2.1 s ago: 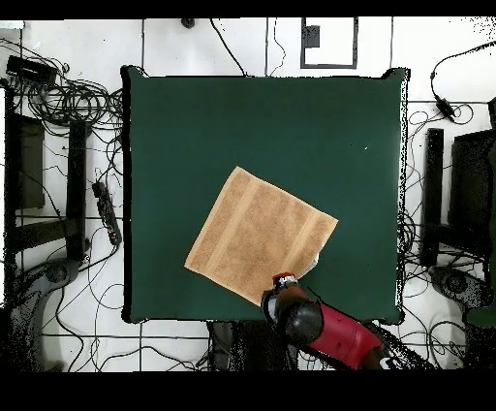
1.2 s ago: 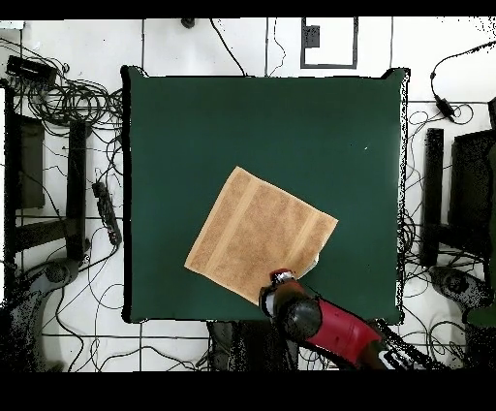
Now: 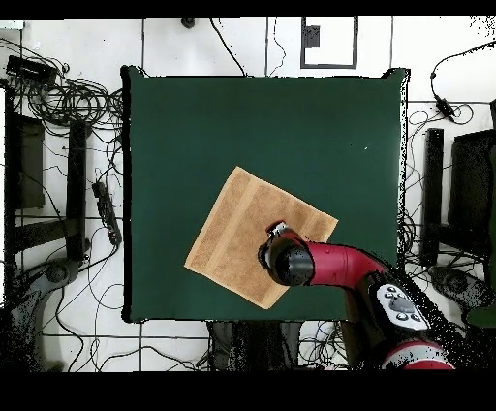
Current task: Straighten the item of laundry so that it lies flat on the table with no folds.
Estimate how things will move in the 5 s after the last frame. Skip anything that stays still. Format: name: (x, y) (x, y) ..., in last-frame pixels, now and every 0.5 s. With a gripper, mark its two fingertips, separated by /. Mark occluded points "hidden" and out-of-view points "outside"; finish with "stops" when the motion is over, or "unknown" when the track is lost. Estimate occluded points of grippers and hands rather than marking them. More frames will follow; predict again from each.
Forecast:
tan towel: (258, 239) (258, 239) (258, 239) (257, 237) (256, 236) (256, 233) (259, 234) (274, 235) (284, 234) stops
gripper: (277, 206)/(284, 218) (259, 188)/(265, 201) (251, 184)/(257, 197) (252, 184)/(257, 196) (253, 192)/(253, 192) (254, 192)/(254, 192) (269, 194)/(269, 194) (314, 202)/(314, 202) (343, 198)/(343, 198) (353, 186)/(353, 186) (339, 181)/(339, 181)

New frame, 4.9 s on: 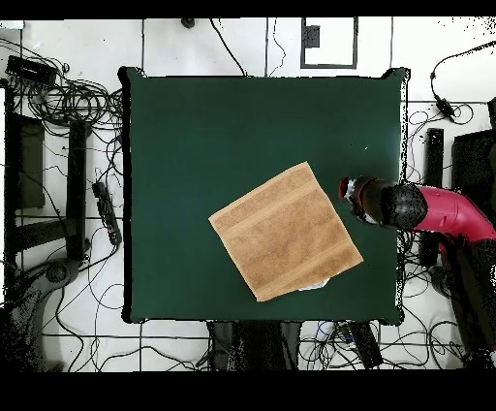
gripper: (352, 185)/(352, 185) (336, 181)/(336, 181) (315, 172)/(315, 172) (311, 168)/(311, 168) (312, 168)/(312, 168) (312, 168)/(312, 168) (306, 175)/(306, 175) (300, 188)/(300, 188) (305, 191)/(305, 191) (298, 192)/(298, 192) (294, 192)/(294, 192)

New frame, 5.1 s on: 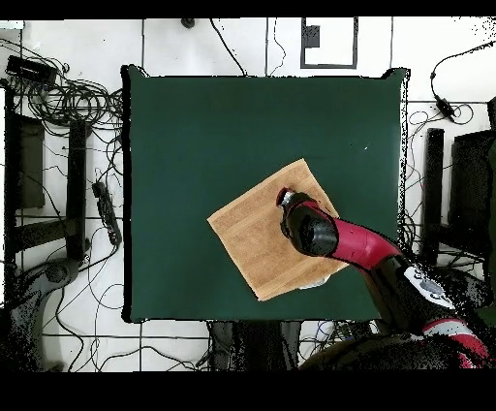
gripper: (293, 191)/(294, 192) (291, 190)/(294, 191) (289, 189)/(295, 192) (309, 197)/(320, 202) (350, 204)/(364, 212) (349, 194)/(363, 202) (330, 180)/(343, 188) (316, 173)/(328, 180) (294, 169)/(306, 176) (283, 174)/(294, 181) (282, 173)/(293, 180)

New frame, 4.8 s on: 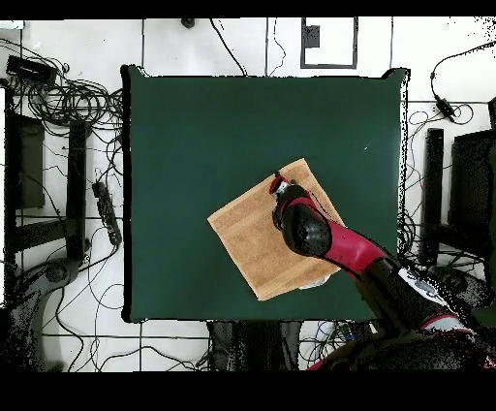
tan towel: (284, 232) (284, 231) (284, 230) (284, 230) (284, 230) (284, 230) (284, 224) (280, 198) (274, 177) (270, 171) (270, 171)
gripper: (282, 174)/(293, 181) (282, 173)/(293, 180) (290, 176)/(295, 179) (293, 178)/(293, 178) (293, 178)/(293, 178) (292, 178)/(292, 178) (290, 173)/(290, 173) (275, 138)/(275, 138) (251, 120)/(251, 120) (242, 116)/(242, 116) (244, 109)/(256, 109)

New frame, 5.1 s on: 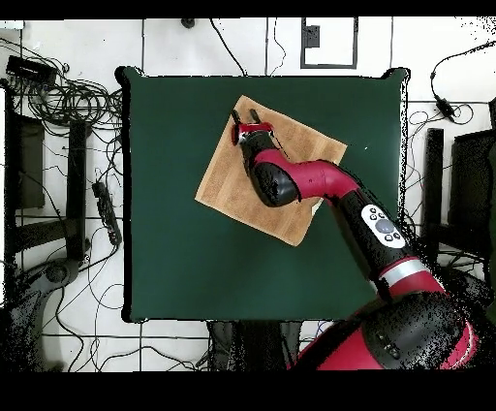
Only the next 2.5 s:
gripper: (243, 109)/(255, 109) (261, 108)/(275, 109) (282, 137)/(297, 139) (336, 198)/(352, 202) (378, 244)/(394, 251) (405, 284)/(421, 294)

